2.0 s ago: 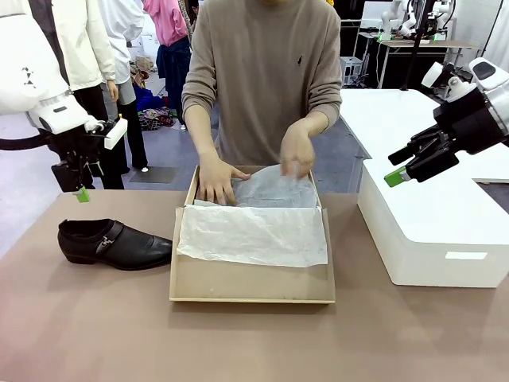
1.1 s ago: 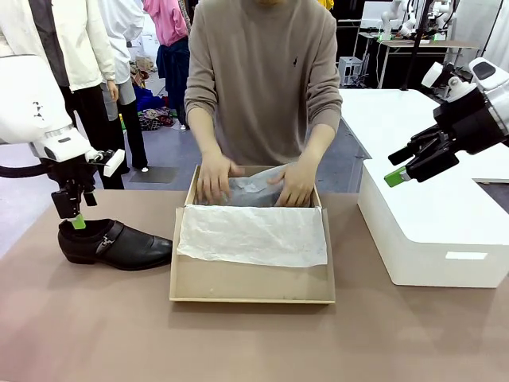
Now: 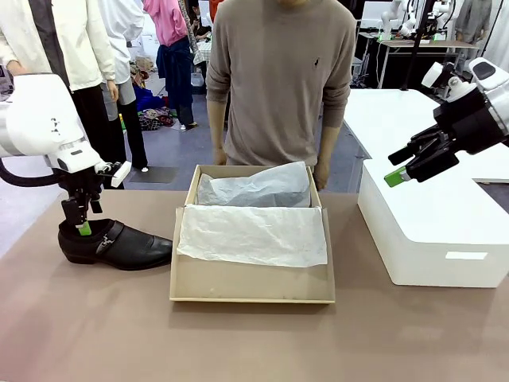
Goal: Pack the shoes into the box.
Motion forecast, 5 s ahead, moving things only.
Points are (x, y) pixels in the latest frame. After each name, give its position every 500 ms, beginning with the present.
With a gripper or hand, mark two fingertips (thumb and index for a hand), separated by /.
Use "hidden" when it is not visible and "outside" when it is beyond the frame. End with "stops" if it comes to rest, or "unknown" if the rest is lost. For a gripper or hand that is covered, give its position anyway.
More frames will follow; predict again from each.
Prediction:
black leather shoe: (114, 246) (114, 246) (114, 246) (114, 246) (114, 246) (103, 232) (91, 210) (93, 182) (99, 172) (103, 168) (115, 160)
robot's left gripper: (86, 236)/(100, 214) (87, 242)/(102, 221) (89, 247)/(104, 227) (92, 246)/(100, 235) (96, 239)/(96, 239) (91, 233)/(91, 233) (69, 201)/(69, 201) (72, 176)/(72, 176) (75, 164)/(75, 164) (77, 168)/(77, 168) (92, 158)/(92, 158)

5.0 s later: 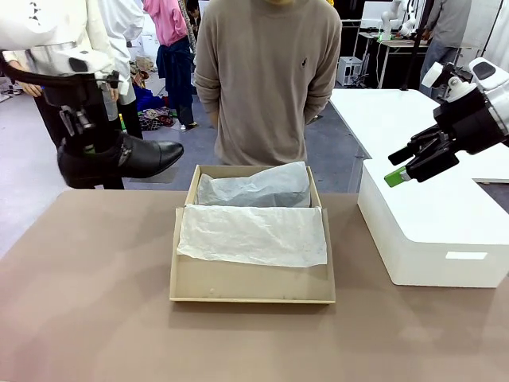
black leather shoe: (115, 160) (128, 161) (138, 162) (138, 164) (156, 156) (177, 154) (188, 154) (196, 152) (217, 155) (235, 156) (243, 159)
robot's left gripper: (92, 158)/(92, 158) (113, 159)/(113, 159) (121, 164)/(121, 164) (121, 165)/(121, 165) (139, 159)/(139, 159) (176, 158)/(176, 158) (180, 160)/(180, 160) (192, 159)/(192, 159) (228, 166)/(228, 166) (254, 165)/(254, 165) (254, 166)/(254, 166)

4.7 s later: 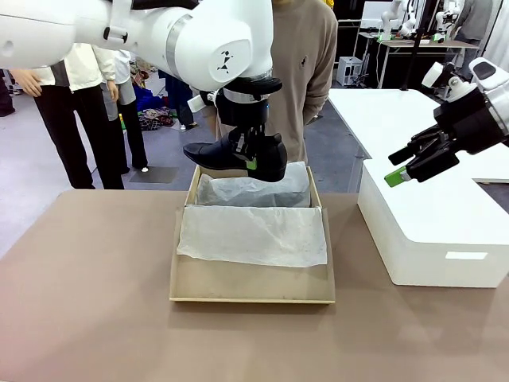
black leather shoe: (239, 156) (245, 161) (251, 165) (256, 170) (257, 178) (256, 186) (256, 189) (255, 190) (258, 201) (257, 210) (257, 210)
robot's left gripper: (254, 166)/(254, 166) (254, 167)/(254, 167) (269, 177)/(269, 177) (274, 179)/(274, 179) (278, 187)/(278, 187) (279, 195)/(279, 195) (278, 197)/(278, 197) (277, 198)/(277, 200) (281, 184)/(279, 200) (284, 159)/(279, 184) (278, 154)/(272, 177)

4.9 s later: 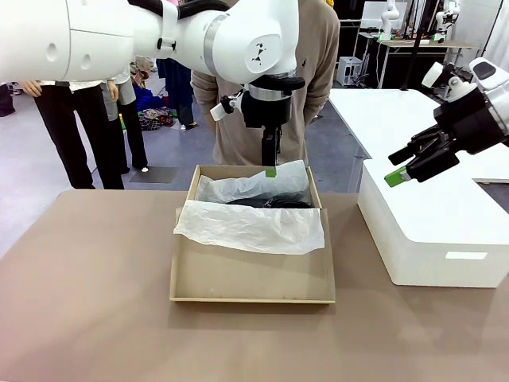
white tissue paper: (252, 212) (252, 212) (252, 212) (252, 212) (252, 212) (252, 212) (252, 212) (252, 207) (252, 206) (252, 201) (253, 195)
hand on the left: outside outside (217, 166)/(213, 171) (217, 165)/(211, 171) (218, 164)/(211, 170) (231, 149)/(222, 151) (235, 179)/(235, 191) (235, 194)/(236, 207) (231, 190)/(234, 204) (226, 192)/(228, 206) (215, 193)/(208, 201)
hand on the right: outside outside outside outside (310, 169)/(314, 177) (305, 150)/(308, 159) (286, 178)/(285, 191) (281, 193)/(278, 207) (277, 187)/(275, 207) (271, 192)/(273, 208) (274, 189)/(284, 193)
robot's left gripper: (278, 153)/(272, 177) (282, 154)/(276, 178) (282, 154)/(275, 177) (286, 153)/(277, 177) (287, 153)/(249, 166) (243, 145)/(196, 143) (198, 139)/(163, 141) (209, 137)/(172, 139) (202, 136)/(167, 136) (141, 135)/(130, 128) (90, 149)/(104, 137)

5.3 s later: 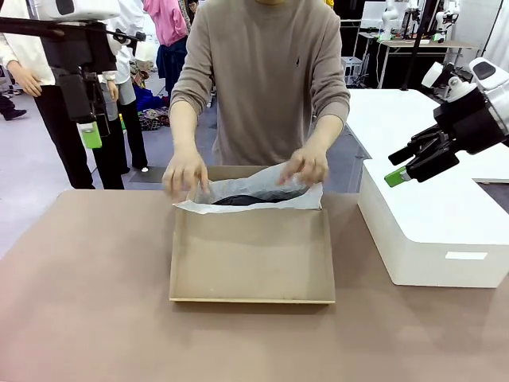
hand on the left: (206, 191)/(192, 196) (213, 179)/(206, 186) (220, 168)/(221, 176) (229, 171)/(224, 180) (234, 180)/(227, 187) (232, 186)/(224, 189) (233, 177)/(223, 182) (221, 167)/(213, 168) outside outside outside
hand on the right: (279, 182)/(295, 177) (283, 174)/(289, 175) (286, 166)/(282, 174) (278, 167)/(280, 177) (272, 172)/(280, 183) (270, 187)/(281, 195) (273, 180)/(282, 187) (314, 168)/(319, 175) outside outside outside
robot's left gripper: (94, 148)/(106, 136) (96, 148)/(106, 136) (98, 149)/(109, 130) (79, 170)/(91, 145) (86, 177)/(91, 154) (82, 174)/(87, 151) (84, 175)/(88, 153) (84, 175)/(88, 153) (87, 170)/(92, 152) (90, 161)/(92, 155) (94, 160)/(94, 160)

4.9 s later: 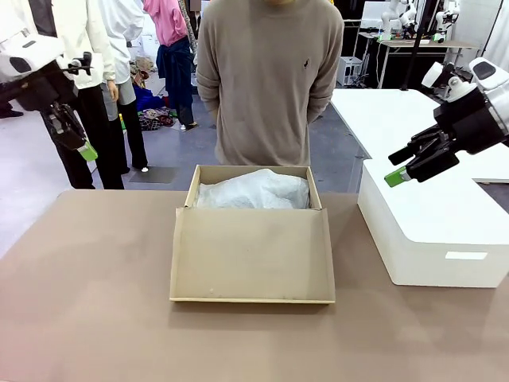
robot's left gripper: (93, 158)/(93, 158) (95, 166)/(95, 166) (96, 166)/(96, 166) (116, 183)/(116, 183) (134, 216)/(134, 216) (135, 219)/(135, 219) (135, 221)/(135, 221) (135, 230)/(135, 230) (149, 233)/(149, 233) (162, 239)/(162, 239) (162, 239)/(162, 239)

